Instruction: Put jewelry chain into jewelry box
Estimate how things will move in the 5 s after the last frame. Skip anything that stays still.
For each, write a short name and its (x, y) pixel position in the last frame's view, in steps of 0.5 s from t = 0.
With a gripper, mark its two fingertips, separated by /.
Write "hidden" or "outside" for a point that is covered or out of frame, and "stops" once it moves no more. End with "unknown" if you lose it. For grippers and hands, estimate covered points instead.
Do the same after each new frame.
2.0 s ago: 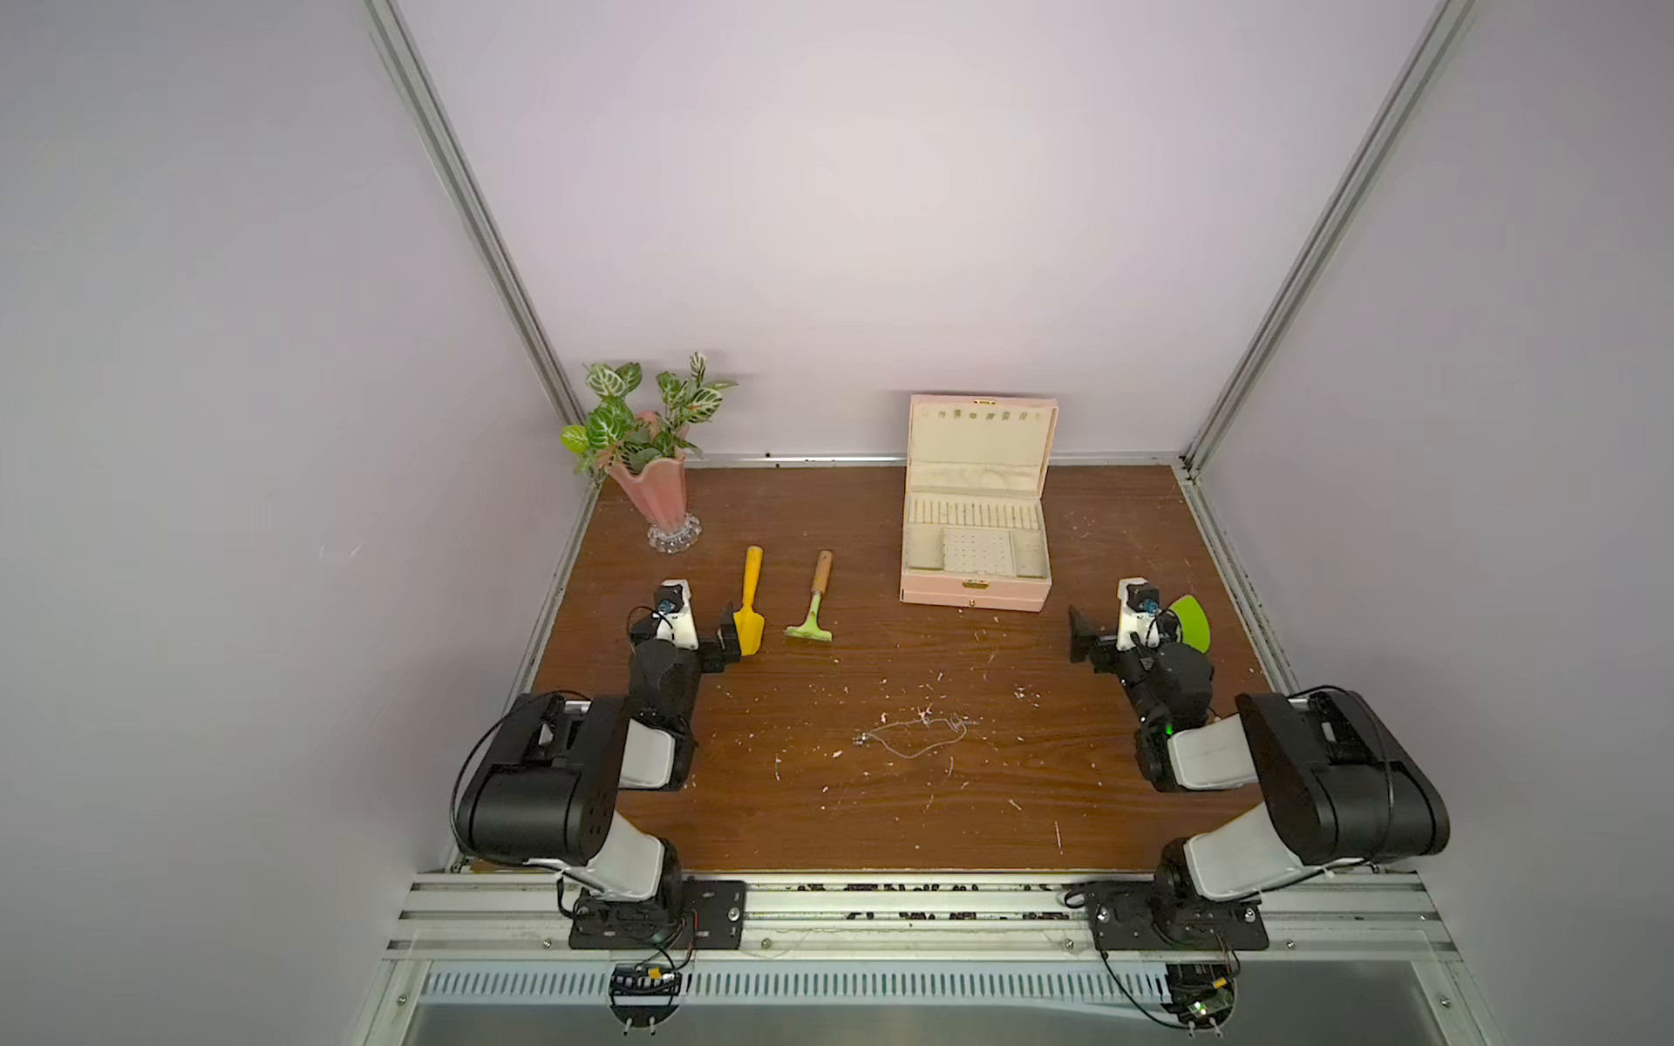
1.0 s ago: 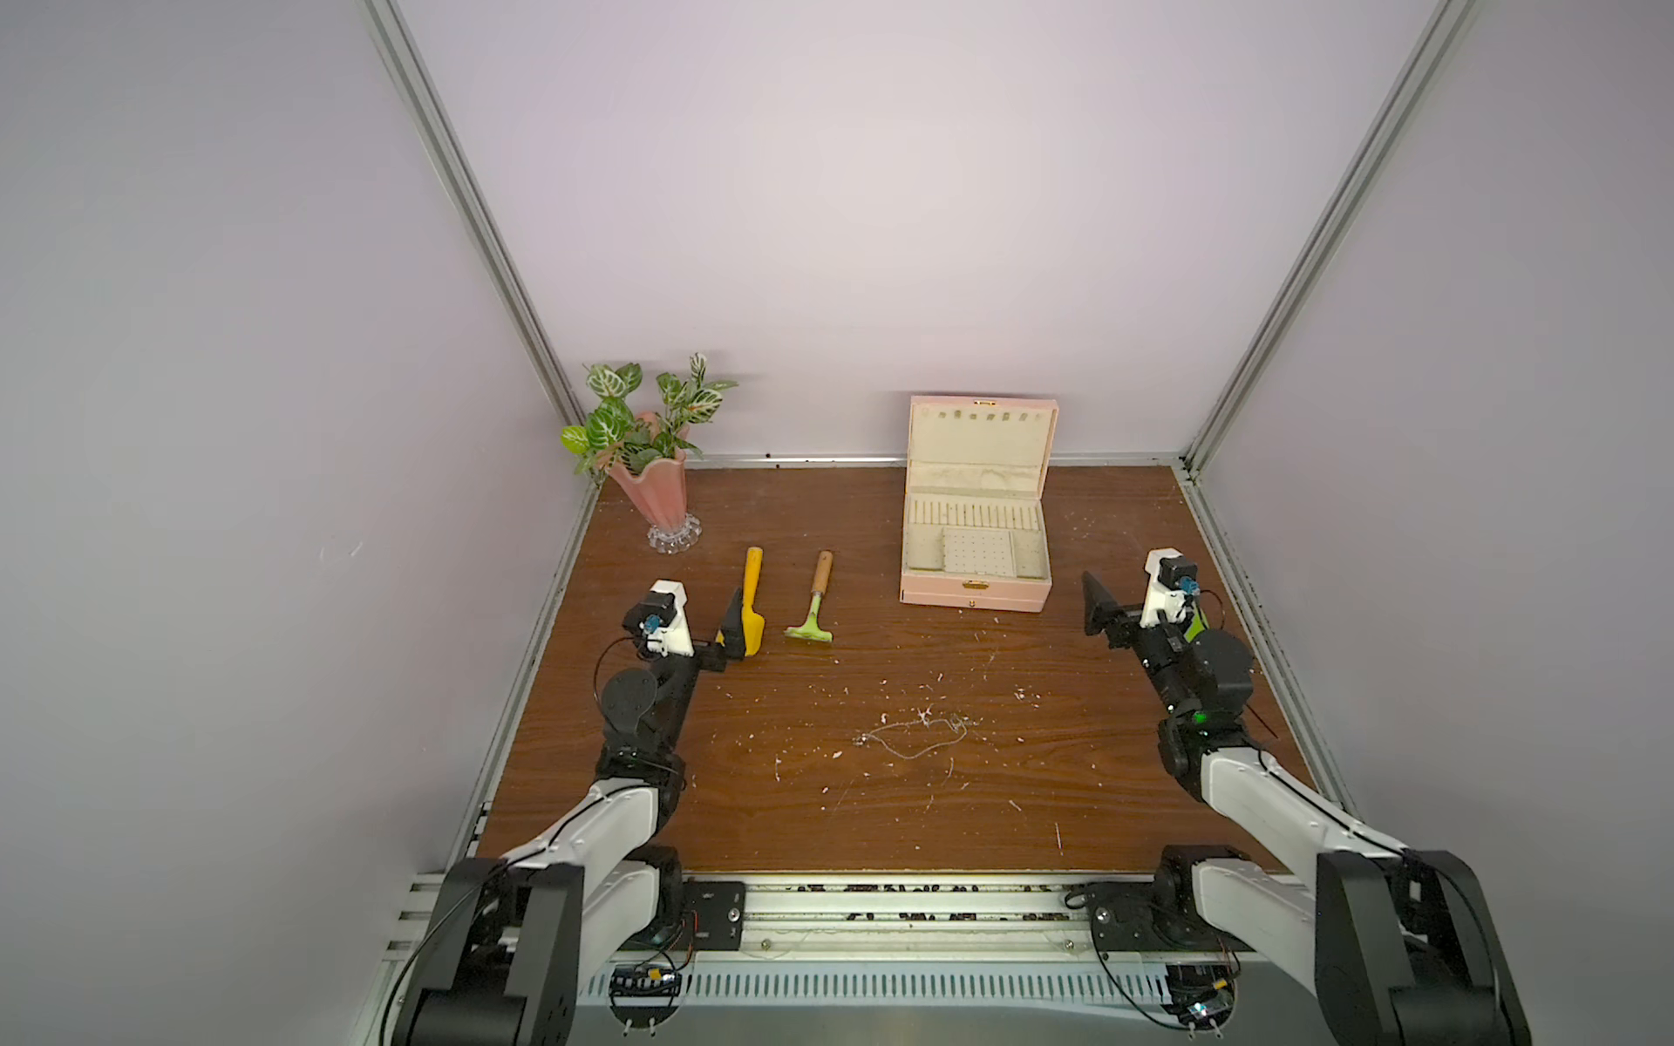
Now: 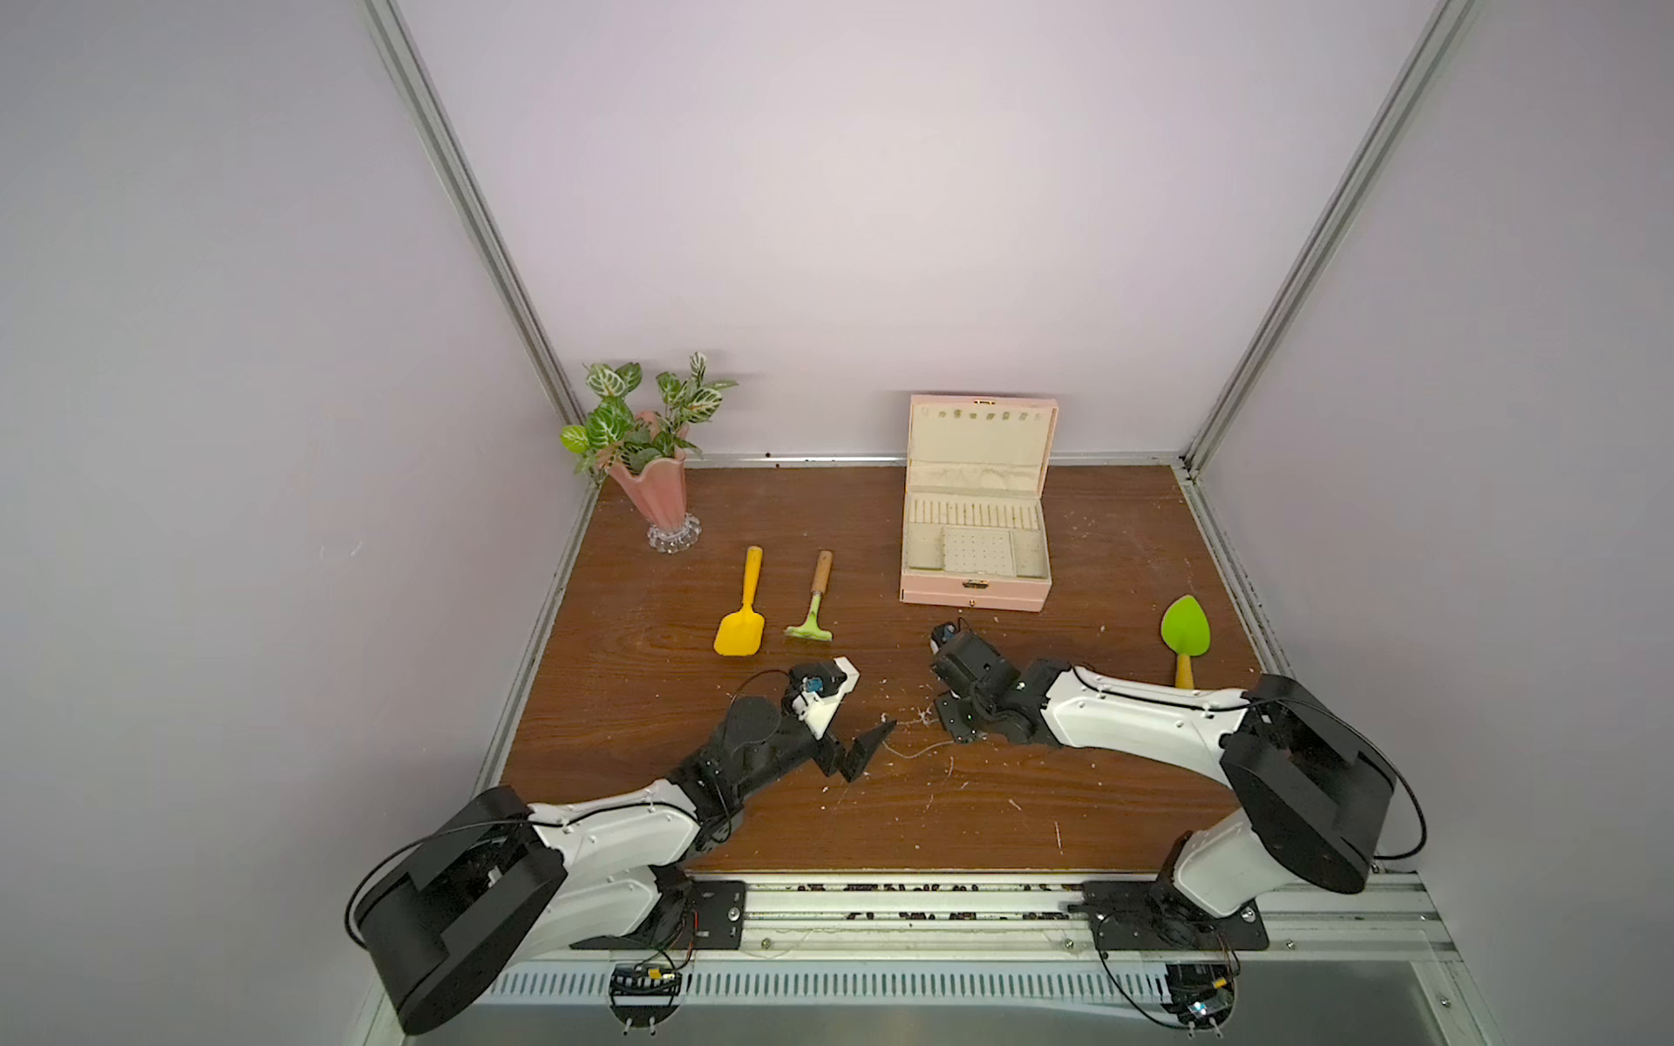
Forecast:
thin jewelry chain: (918, 732) (918, 732) (918, 732) (918, 732) (913, 719) (929, 698) (925, 674) (919, 656) (902, 635) stops
robot's left gripper: (849, 670)/(893, 723) (848, 668)/(892, 721) (847, 667)/(892, 720) (845, 666)/(891, 718) (847, 657)/(892, 713) (880, 650)/(913, 698) (902, 641)/(928, 680) (906, 643)/(928, 673) (903, 641)/(915, 656) (911, 655)/(916, 663) (900, 654)/(901, 656)
robot's right gripper: (946, 710)/(965, 702) (961, 723)/(977, 716) (948, 719)/(961, 714) (955, 714)/(956, 714) (953, 674)/(953, 674) (936, 639)/(936, 639) (926, 623)/(926, 623) (918, 605)/(918, 605) (905, 590)/(905, 590) (903, 590)/(904, 590) (944, 575)/(944, 575)

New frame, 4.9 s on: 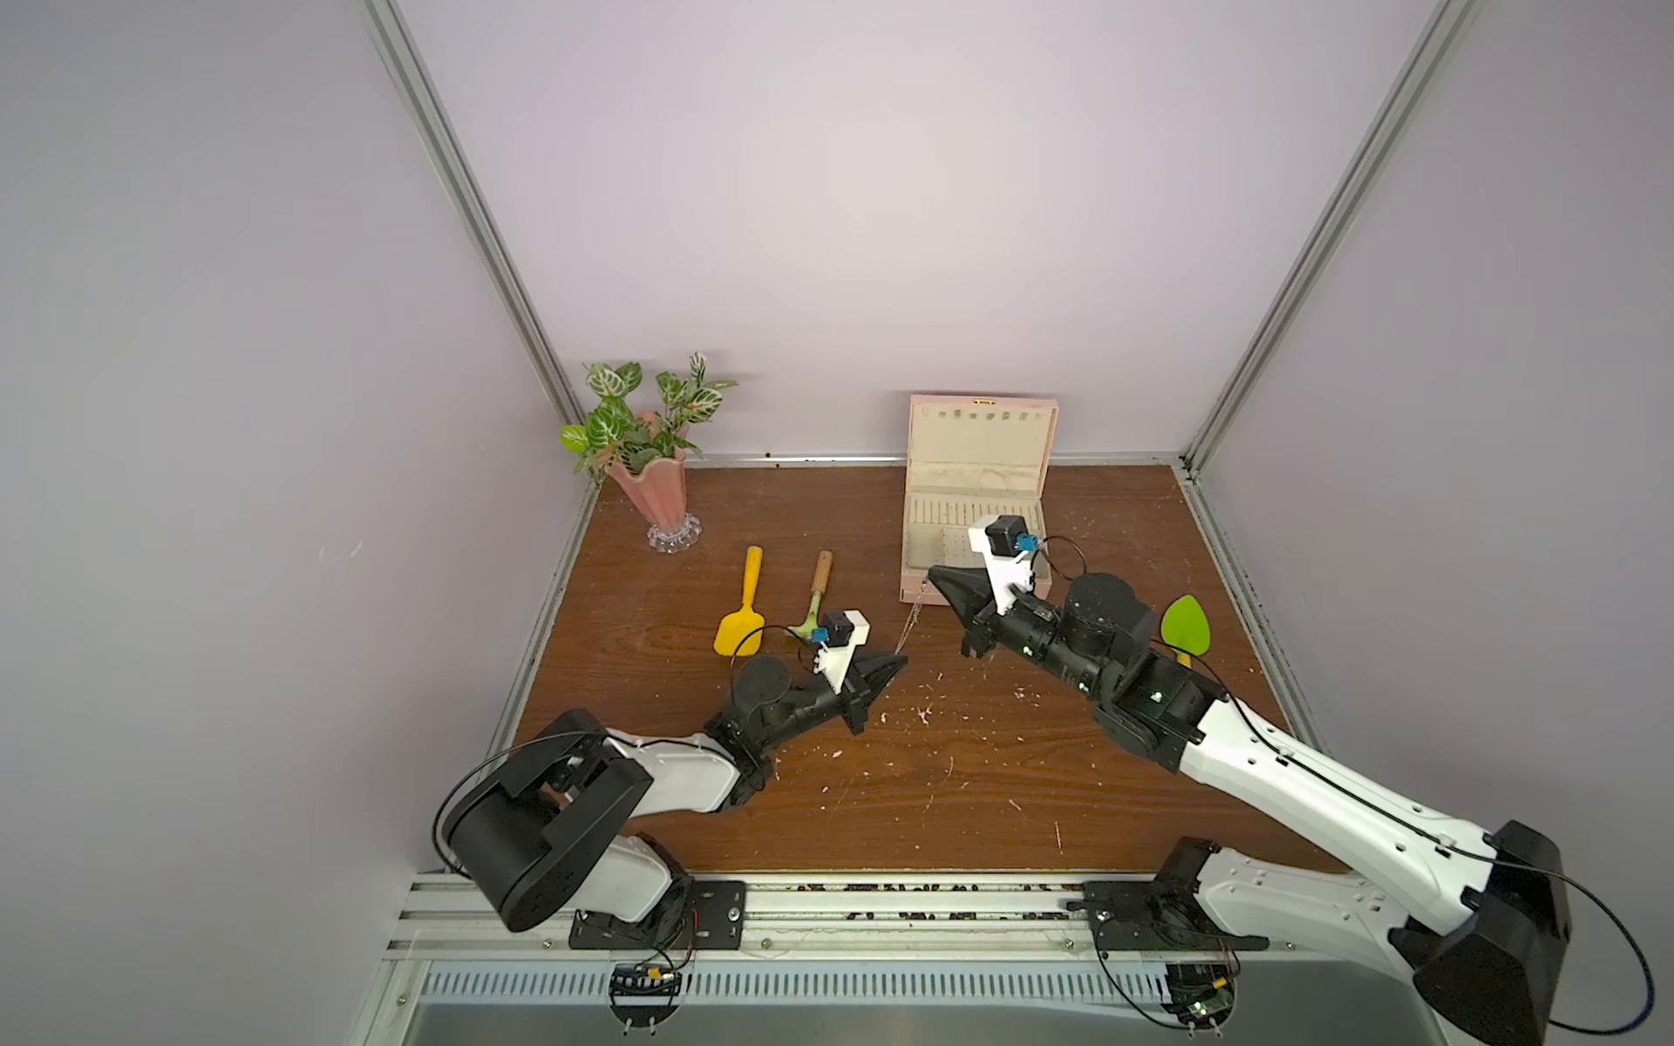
thin jewelry chain: (910, 620) (931, 669) (918, 693) (927, 700) (938, 708) (944, 709) (944, 708) (945, 706) stops
robot's left gripper: (903, 656)/(904, 658) (906, 643)/(907, 645) (922, 658)/(923, 659) (942, 672)/(943, 674) (957, 682)/(958, 684) (971, 688)/(972, 690) (972, 689)/(972, 691) (970, 688)/(971, 690) (968, 680)/(969, 682) (965, 680)/(966, 682) (959, 669)/(967, 687)
robot's right gripper: (930, 568)/(930, 568) (958, 650)/(958, 650) (952, 694)/(966, 675) (943, 720)/(960, 688) (938, 726)/(957, 690) (932, 718)/(952, 683) (937, 701)/(959, 672) (947, 688)/(966, 664) (951, 679)/(960, 666) stops

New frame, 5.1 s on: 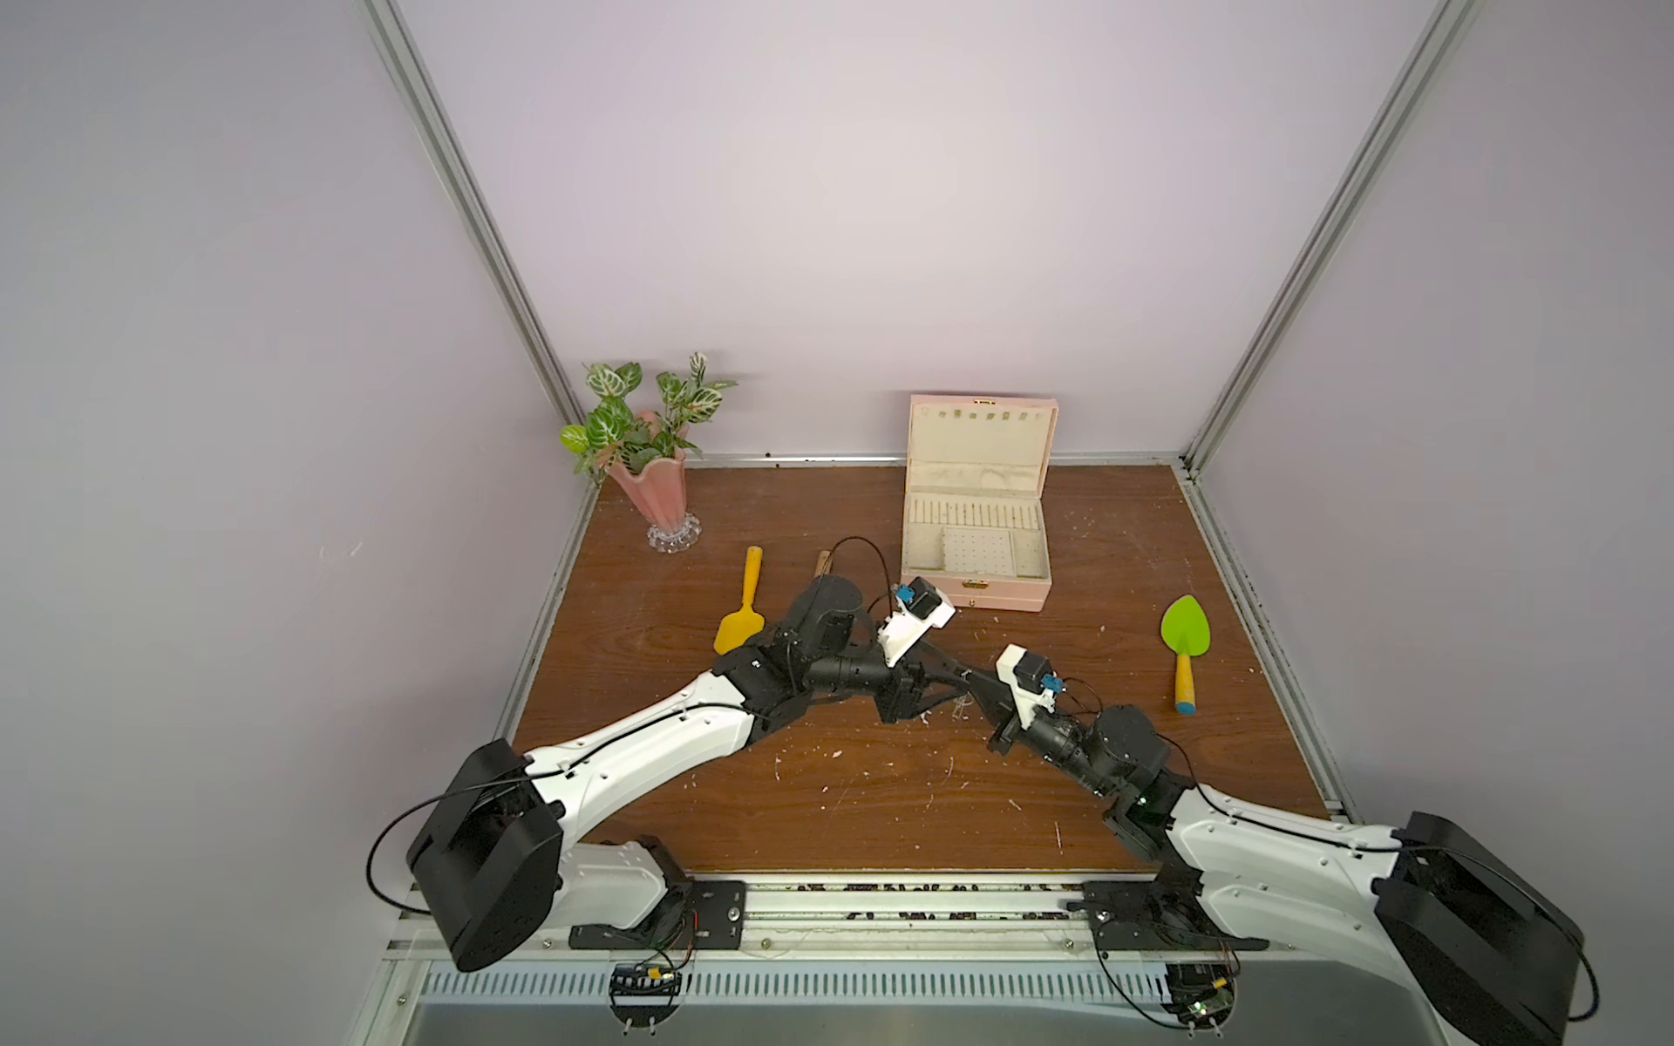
thin jewelry chain: (957, 701) (963, 669) (983, 656) (993, 650) (1005, 643) (1011, 641) (1008, 641) (981, 643) stops
pink jewelry box: (978, 505) (978, 505) (978, 505) (978, 505) (978, 505) (978, 508) (959, 550) (949, 630) (949, 651) stops
robot's left gripper: (955, 667)/(967, 690) (911, 600)/(940, 624) (884, 541)/(923, 544) (896, 533)/(919, 534) (897, 540)/(909, 540) (901, 543)/(906, 543) (881, 580)/(885, 580) (860, 674)/(865, 674) (841, 686)/(884, 690) (917, 605)/(940, 633) (955, 556)/(968, 576)
robot's right gripper: (953, 668)/(954, 667) (960, 640)/(960, 640) (979, 634)/(979, 634) (988, 629)/(988, 629) (1005, 613)/(1005, 613) (1009, 614)/(1009, 614) (1010, 616)/(1010, 616) (989, 613)/(990, 613) stops

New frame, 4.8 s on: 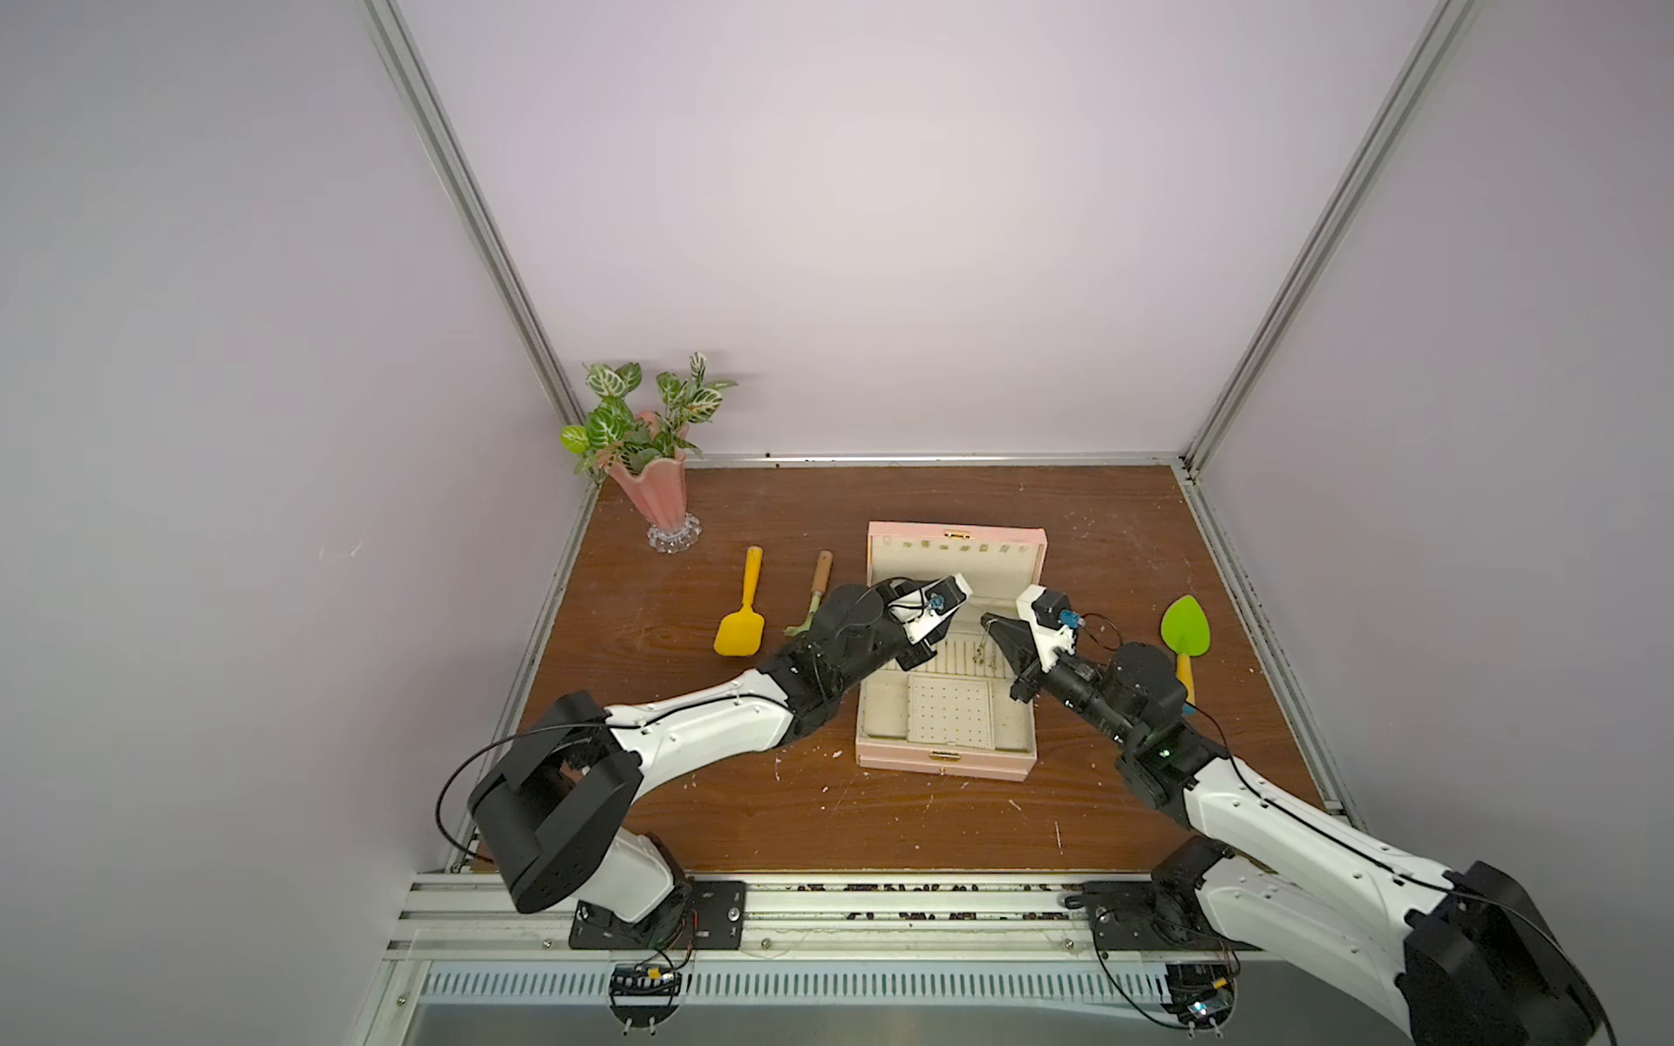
robot's left gripper: (942, 582)/(957, 605) (964, 548)/(974, 564) (960, 539)/(971, 555) (967, 541)/(969, 545) (958, 551)/(960, 554) (958, 554)/(959, 557) (950, 555)/(964, 586) (925, 563)/(953, 598) (944, 602)/(966, 627) (951, 602)/(959, 610) (956, 602)/(958, 603)
robot's right gripper: (982, 616)/(982, 616) (988, 616)/(989, 615) (991, 618)/(991, 618) (991, 618)/(991, 618) (989, 619)/(990, 619) (990, 619)/(990, 618) (991, 618)/(991, 618) (982, 581)/(982, 581) (956, 587)/(957, 586) stops

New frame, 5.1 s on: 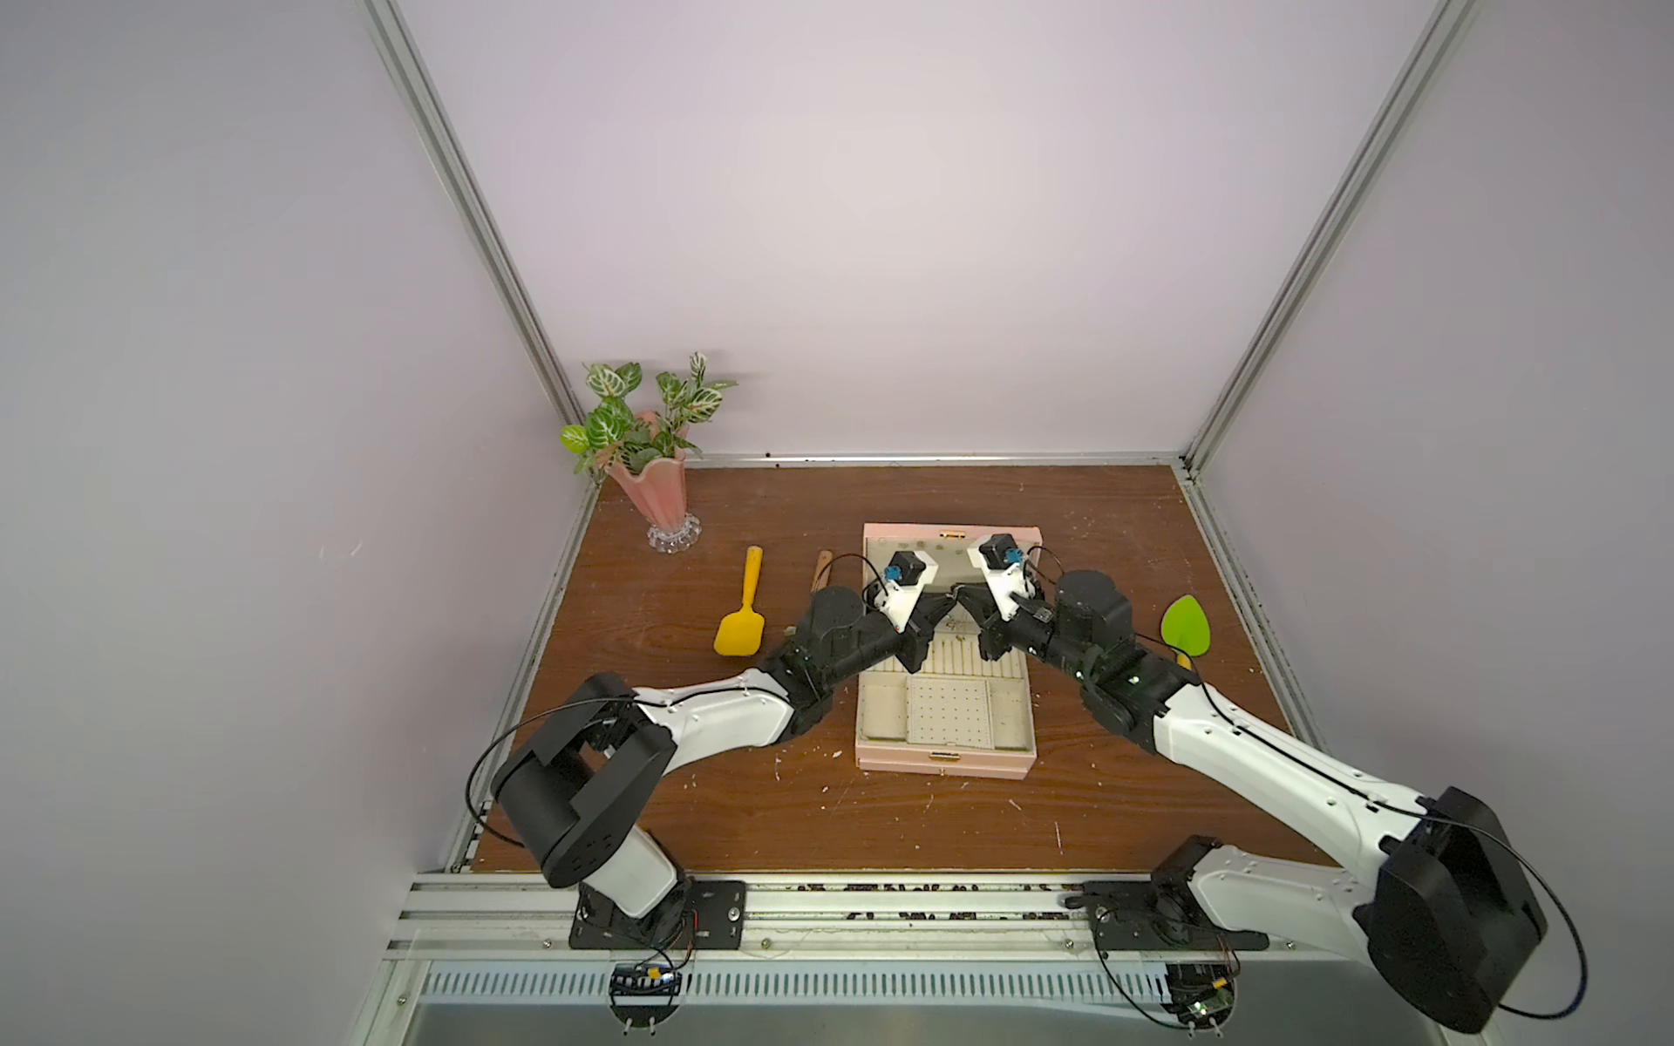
thin jewelry chain: (955, 620) (944, 599) (944, 578) stops
robot's left gripper: (950, 596)/(952, 597) (931, 557)/(932, 558) (941, 552)/(942, 553) (947, 546)/(948, 547) (948, 546)/(949, 547) (949, 546)/(950, 547) (946, 545)/(951, 548) (938, 549)/(951, 557) (914, 573)/(936, 592) stops
robot's right gripper: (952, 586)/(952, 586) (945, 571)/(945, 570) (957, 556)/(957, 556) (966, 549)/(966, 549) (968, 548)/(972, 546) (965, 543)/(972, 540) (971, 544)/(985, 538) (986, 552)/(1012, 535) (964, 547)/(998, 498) (957, 565)/(976, 518) (954, 551)/(966, 518)

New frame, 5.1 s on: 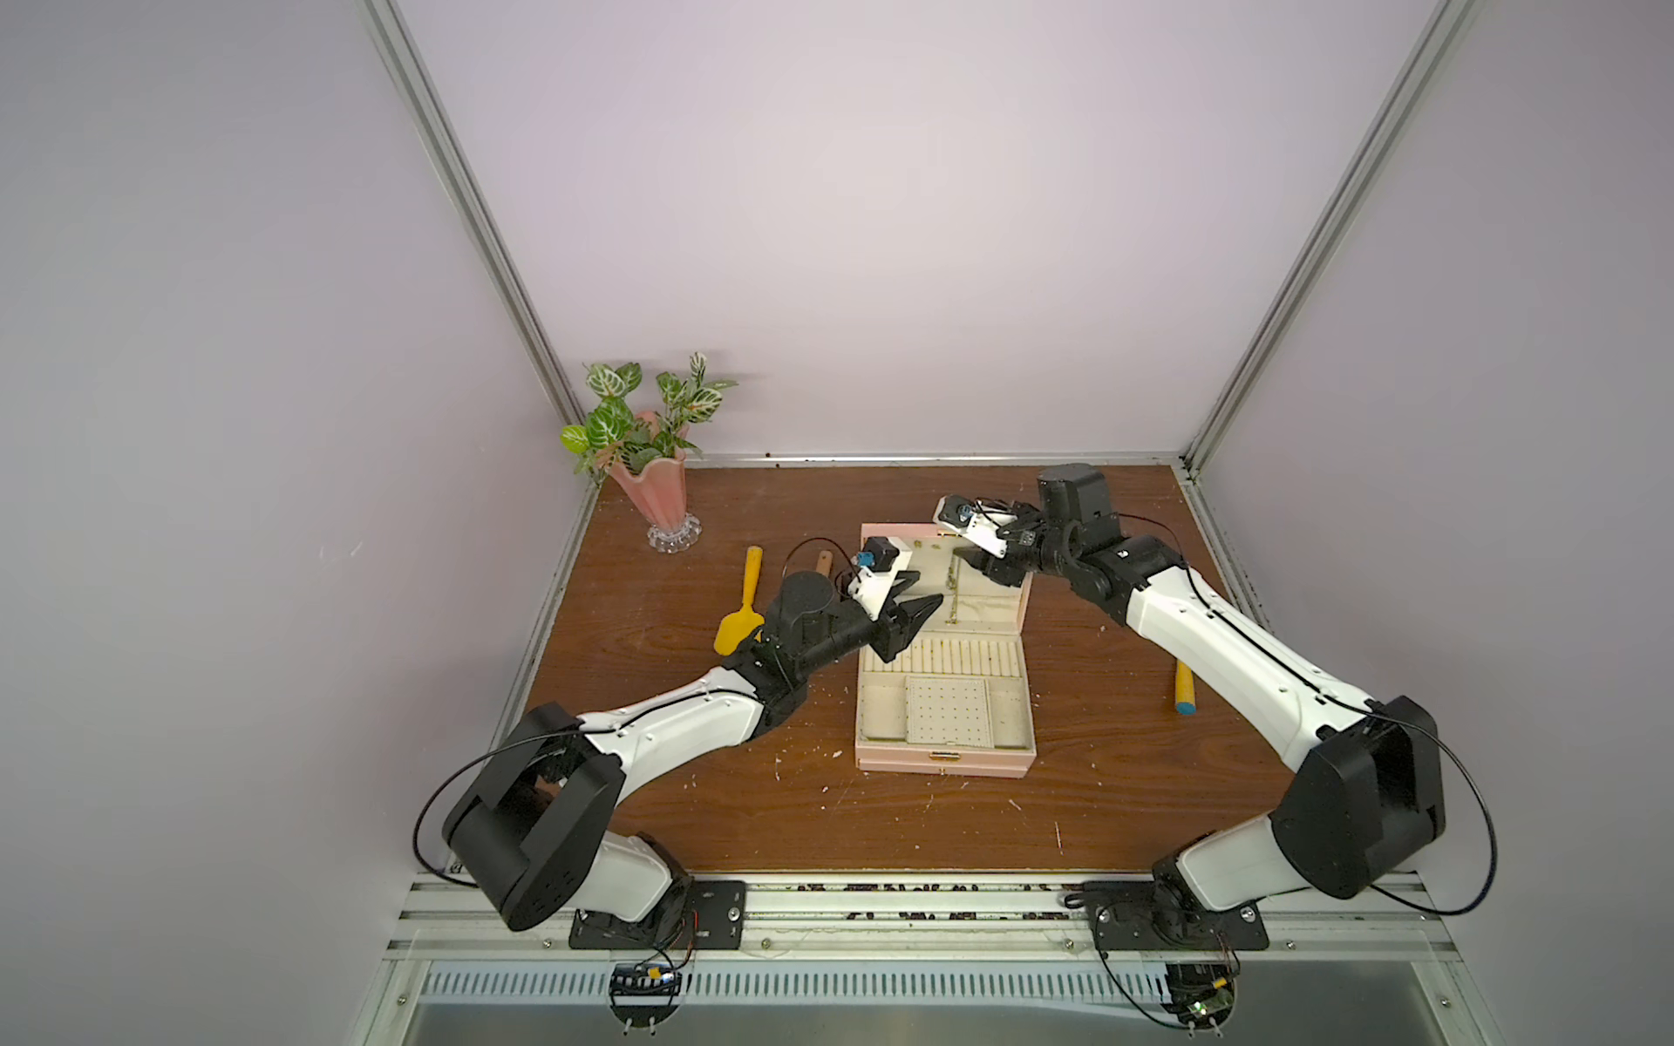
robot's left gripper: (918, 576)/(940, 598) (916, 579)/(937, 601) (909, 581)/(932, 603) (902, 582)/(924, 605) (911, 573)/(929, 597) (907, 586)/(922, 607) (909, 592)/(921, 609) (913, 600)/(914, 601) (915, 616)/(916, 618) stops
robot's right gripper: (954, 549)/(965, 518) (953, 544)/(963, 517) (955, 537)/(962, 519) (955, 545)/(966, 518) (975, 560)/(1020, 514) (985, 640)/(1029, 609) (981, 640)/(1024, 613) (979, 636)/(1021, 614) (948, 614)/(973, 611) (932, 599)/(949, 600) (938, 592)/(956, 594)

